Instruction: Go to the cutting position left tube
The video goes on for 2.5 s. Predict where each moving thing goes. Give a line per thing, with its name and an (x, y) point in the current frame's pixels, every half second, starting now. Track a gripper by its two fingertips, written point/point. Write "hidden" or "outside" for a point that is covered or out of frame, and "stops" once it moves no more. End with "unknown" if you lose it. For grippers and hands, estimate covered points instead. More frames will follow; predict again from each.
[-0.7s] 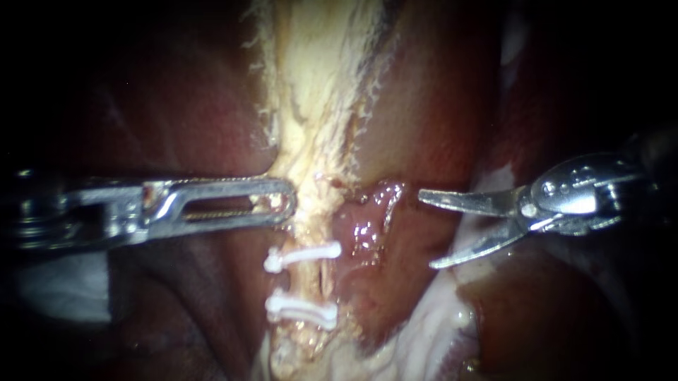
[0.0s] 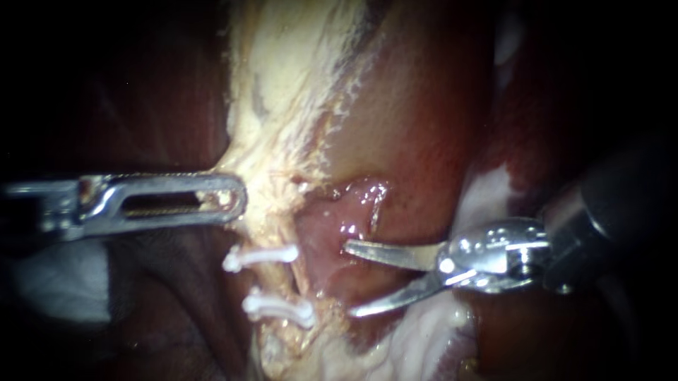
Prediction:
right gripper: (345, 246)/(351, 313) (306, 259)/(310, 320) (274, 268)/(275, 325) (258, 267)/(256, 325) (233, 274)/(230, 333) (212, 273)/(210, 326)

